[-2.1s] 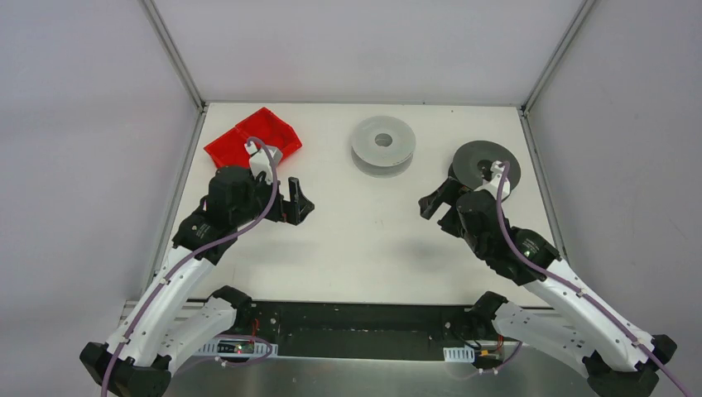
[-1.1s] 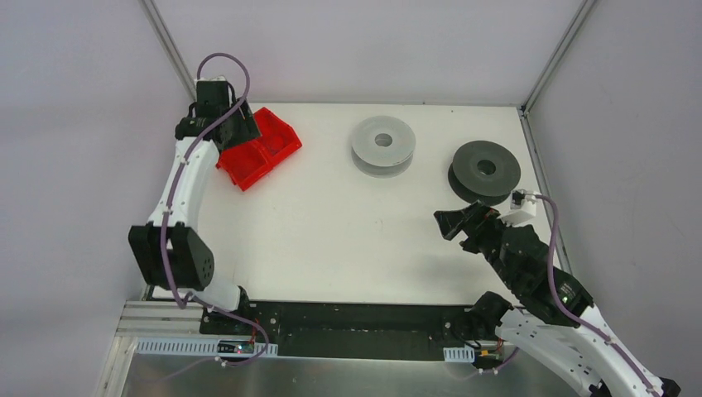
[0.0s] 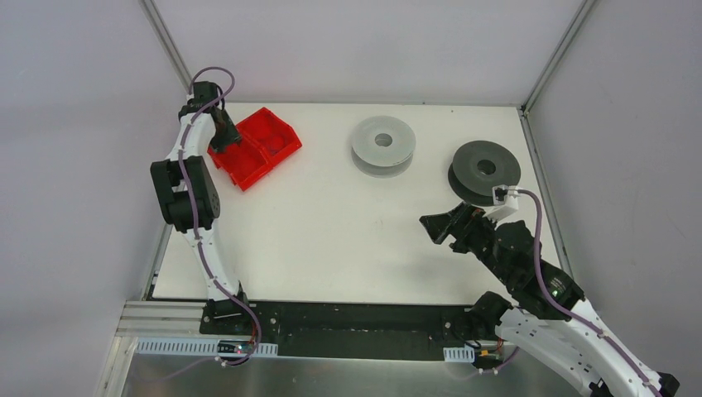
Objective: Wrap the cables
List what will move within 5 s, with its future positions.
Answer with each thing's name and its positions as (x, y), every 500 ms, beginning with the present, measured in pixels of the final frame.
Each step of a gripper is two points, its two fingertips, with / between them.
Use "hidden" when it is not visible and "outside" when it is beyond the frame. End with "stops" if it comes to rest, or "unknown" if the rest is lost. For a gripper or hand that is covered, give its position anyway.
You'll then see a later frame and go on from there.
light grey spool: (383, 144) (383, 144) (383, 144) (383, 144) (383, 144) (383, 144) (383, 144) (383, 143) (385, 140) (377, 134) (364, 165)
thin red cable: (272, 143) (272, 143) (267, 133) (331, 174) (384, 214) (399, 230) (414, 238) (429, 244) (445, 242) (449, 241) (441, 243)
robot's left gripper: (227, 150)/(237, 145) (235, 144)/(236, 144) (229, 92)/(230, 91) (325, 113)/(325, 113) (366, 115)/(366, 115) (371, 159)/(374, 157) (342, 154)/(361, 163) (368, 155)/(375, 174) (380, 151)/(382, 168) (377, 140)/(377, 141) (347, 153)/(347, 154)
robot's right gripper: (422, 217)/(444, 222) (423, 217)/(445, 222) (428, 212)/(451, 217) (417, 204)/(441, 204) (386, 190)/(407, 175) (404, 193)/(404, 193) (454, 204)/(454, 204) (459, 206)/(459, 206) (482, 204)/(482, 204) (483, 205)/(483, 205) (475, 207)/(475, 207)

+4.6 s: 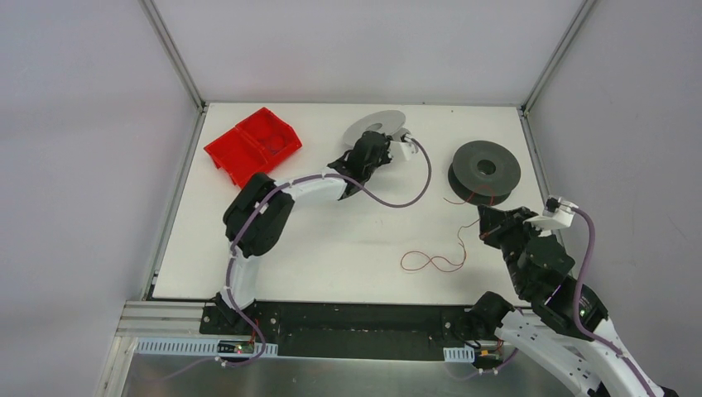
light grey spool: (374, 133) (361, 177) (348, 220) stops
thin red cable: (450, 241) (438, 244) (425, 247) (419, 247) (410, 246) (384, 244) (377, 246) (376, 244) (376, 244) (374, 240) (370, 234)
robot's left gripper: (372, 139)/(373, 140) (337, 166)/(338, 166) (339, 196)/(339, 197) (337, 197)/(342, 201) (335, 190)/(347, 200) (342, 194)/(354, 213) (352, 210)/(358, 229) (352, 213)/(352, 213) (349, 212)/(353, 224) (357, 221)/(357, 223) (349, 206)/(349, 207)
robot's right gripper: (482, 205)/(482, 205) (471, 209)/(471, 209) (434, 217)/(434, 217) (429, 219)/(429, 219) (421, 214)/(421, 214) (387, 219)/(387, 219) (378, 226)/(378, 226) (380, 221)/(380, 221) (377, 221)/(377, 221) (372, 220)/(372, 220) (367, 229)/(374, 215)

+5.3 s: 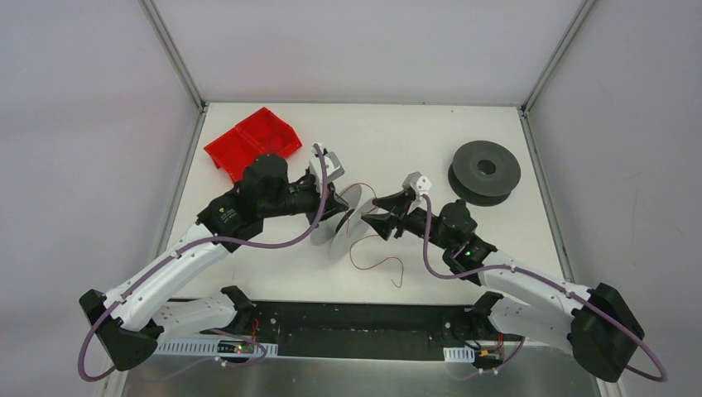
robot's left gripper: (349, 205)/(350, 205) (344, 200)/(345, 200) (335, 204)/(335, 205) (329, 205)/(333, 209) (321, 198)/(335, 212) (325, 195)/(342, 208) (329, 193)/(343, 202) (329, 192)/(343, 200) (330, 197)/(336, 201) (329, 207)/(332, 209) (330, 208)/(331, 209)
robot's right gripper: (362, 214)/(371, 201) (367, 192)/(367, 192) (377, 175)/(377, 175) (373, 195)/(373, 195) (372, 197)/(372, 197) (372, 202)/(372, 202) (372, 205)/(372, 205) (373, 206)/(373, 206) stops

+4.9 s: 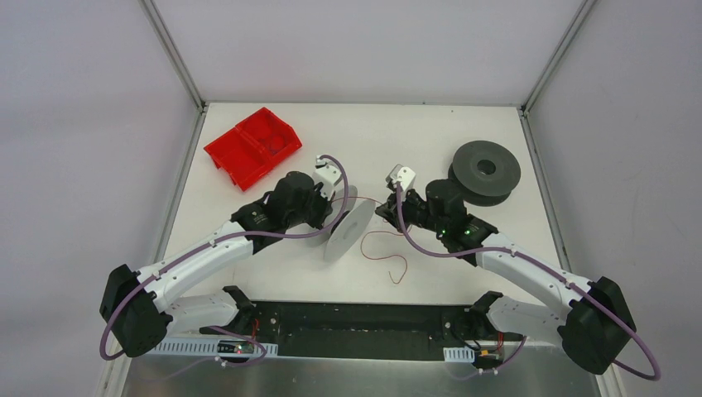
thin red cable: (371, 230) (369, 231) (366, 231) (357, 226) (355, 226) (358, 230) stops
robot's left gripper: (330, 208)/(331, 208) (324, 207)/(326, 209) (325, 211)/(325, 212) (319, 203)/(320, 203) (319, 205)/(320, 205) (319, 207)/(320, 208) stops
robot's right gripper: (376, 210)/(376, 210) (376, 210)/(376, 210) (373, 213)/(376, 209) (368, 222)/(378, 206) (365, 218)/(376, 202) (368, 210)/(378, 198) (358, 207)/(364, 199) (361, 205)/(361, 205) stops

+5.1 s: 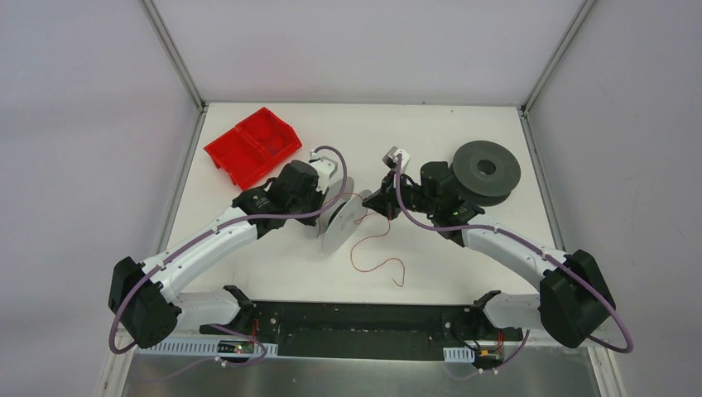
light grey spool: (339, 216) (339, 216) (332, 210) (325, 203) (319, 195) (315, 198) (313, 209) (313, 205) (312, 185) (306, 170) (296, 175)
thin red cable: (363, 231) (363, 231) (359, 230) (354, 229) (352, 224) (350, 220) (356, 204) (352, 200) (348, 204) (344, 219) (333, 227)
robot's left gripper: (316, 210)/(319, 212) (317, 211)/(321, 213) (320, 212)/(321, 213) (310, 207)/(311, 208) (299, 200)/(300, 200) (295, 201)/(295, 202) (293, 213)/(294, 213) (291, 215)/(292, 215) (296, 190)/(297, 190) (291, 179)/(292, 179) (281, 184)/(282, 184)
robot's right gripper: (363, 202)/(363, 202) (363, 202)/(363, 202) (363, 204)/(363, 204) (365, 213)/(374, 202) (359, 221)/(371, 204) (352, 210)/(358, 203) (384, 169)/(384, 169) (390, 175)/(390, 175) (374, 195)/(374, 195) (365, 215)/(365, 215) (335, 225)/(335, 225)

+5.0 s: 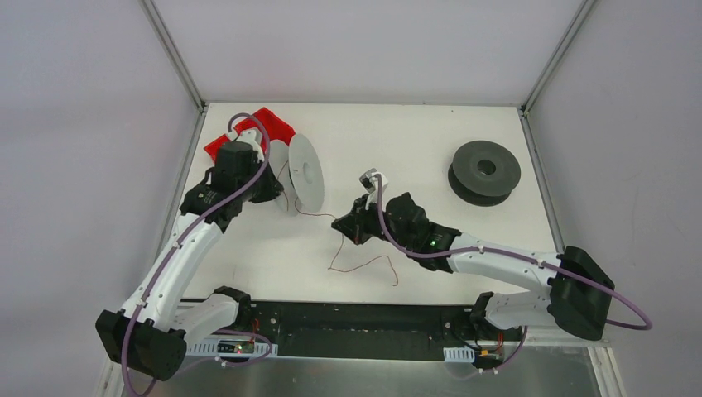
light grey spool: (295, 175) (302, 195) (306, 211) (315, 219) (316, 218) (317, 217) (316, 211) (314, 204) (303, 180) (288, 165) (284, 167)
thin red cable: (332, 227) (330, 225) (337, 224) (337, 223) (338, 226) (339, 229) (340, 227) (339, 222) (331, 211) (304, 213) (298, 211)
robot's left gripper: (281, 186)/(282, 186) (285, 202)/(285, 202) (289, 214)/(290, 214) (299, 220)/(299, 220) (298, 221)/(299, 221) (298, 217)/(299, 218) (297, 213)/(297, 213) (297, 208)/(298, 208) (284, 188)/(285, 188) (275, 180)/(276, 180) (271, 181)/(272, 180)
robot's right gripper: (333, 223)/(333, 223) (327, 201)/(327, 201) (339, 191)/(339, 191) (351, 187)/(351, 187) (356, 208)/(358, 207) (353, 218)/(357, 214) (351, 241)/(362, 226) (342, 243)/(352, 232) (340, 244)/(341, 243) (321, 260)/(321, 260) (316, 253)/(316, 253)

